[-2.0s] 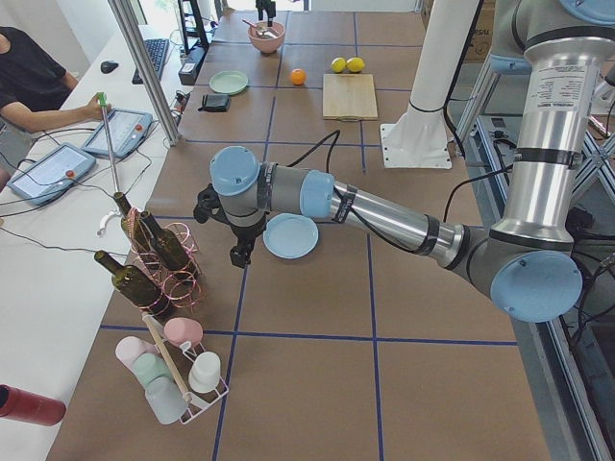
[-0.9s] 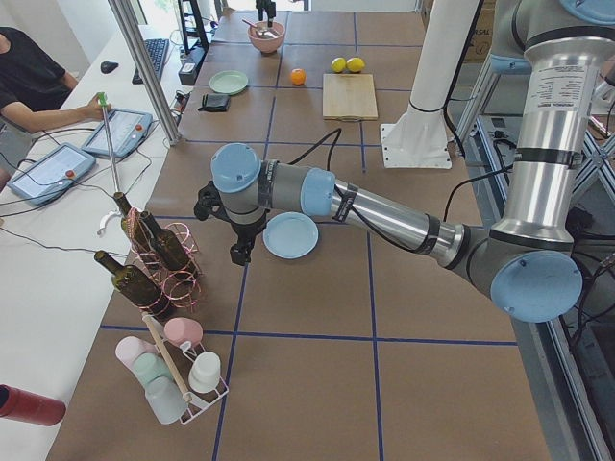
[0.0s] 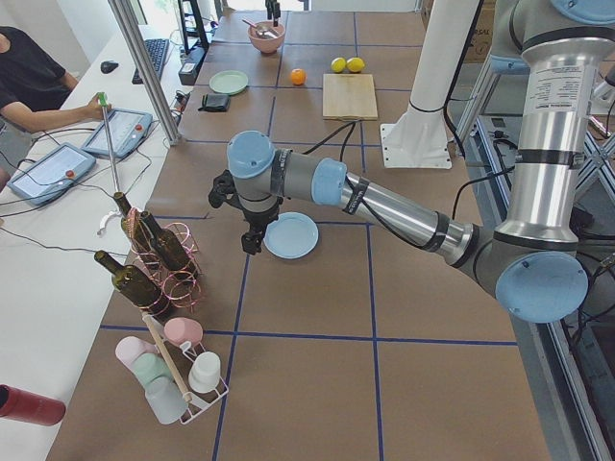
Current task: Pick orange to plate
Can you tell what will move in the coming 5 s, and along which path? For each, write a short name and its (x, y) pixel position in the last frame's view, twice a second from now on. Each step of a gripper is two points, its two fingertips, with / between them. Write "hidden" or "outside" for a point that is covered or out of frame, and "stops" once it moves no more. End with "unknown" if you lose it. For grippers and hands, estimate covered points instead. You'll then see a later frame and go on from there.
light blue plate: (290, 235) (290, 235) (290, 235) (290, 235) (290, 235) (290, 235) (290, 235) (295, 208) (301, 165) (306, 138) (307, 138)
left gripper: (248, 254)/(256, 251) (256, 259)/(264, 257) (269, 258)/(275, 257) (273, 262)/(279, 261) (277, 266)/(282, 265) (279, 263)/(284, 263) (279, 262)/(284, 261) (285, 231)/(288, 230) (292, 185)/(296, 184) (297, 155)/(301, 154) (298, 156)/(302, 155)
right gripper: (270, 22)/(276, 27) (276, 23)/(279, 27) (279, 24)/(281, 28) (280, 24)/(281, 28) (281, 24)/(282, 29) (281, 24)/(282, 29) (281, 24)/(282, 29) (280, 24)/(281, 29) (279, 24)/(281, 29) (280, 29)/(282, 34) (286, 43)/(287, 49)

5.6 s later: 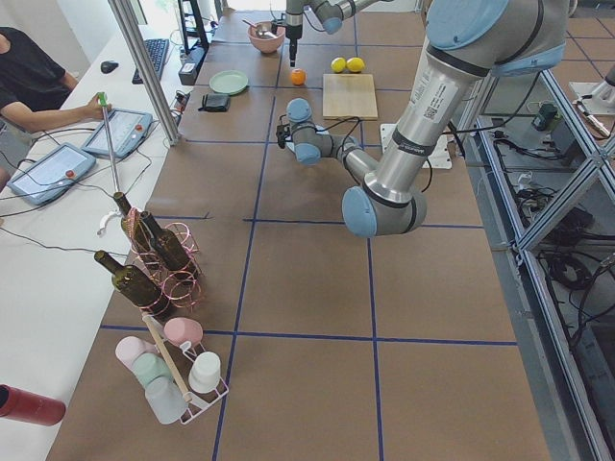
orange fruit: (298, 77) (298, 77) (298, 77) (298, 76) (297, 79) (292, 89) hidden hidden (306, 136) stops
left gripper: (299, 158)/(303, 157) (299, 158)/(303, 157) (299, 158)/(304, 157) (298, 156)/(304, 155) (298, 151)/(305, 150) (300, 142)/(307, 140) stops
right gripper: (292, 61)/(293, 67) (294, 67)/(294, 73) (296, 73)/(296, 80) (297, 74)/(296, 81) (296, 77)/(295, 84) (291, 89)/(289, 96) (297, 109)/(296, 115) (302, 124)/(300, 131) (303, 132)/(301, 138) (304, 132)/(302, 140) (304, 105)/(302, 112)

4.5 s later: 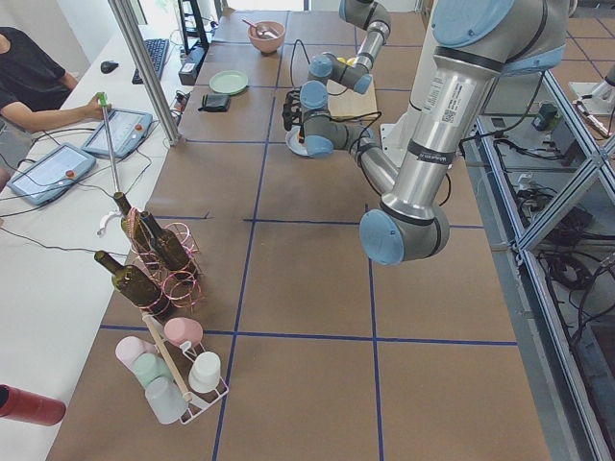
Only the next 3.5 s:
left gripper: (302, 142)/(308, 140) (302, 143)/(309, 141) (287, 166)/(294, 163) (259, 206)/(267, 203) (239, 243)/(246, 240) (241, 270)/(248, 267) (255, 286)/(264, 284) (269, 302)/(278, 301)
right gripper: (304, 134)/(302, 142) (304, 106)/(302, 114) (298, 77)/(296, 83) (285, 46)/(285, 52) (277, 20)/(278, 25) (280, 10)/(281, 13) outside outside

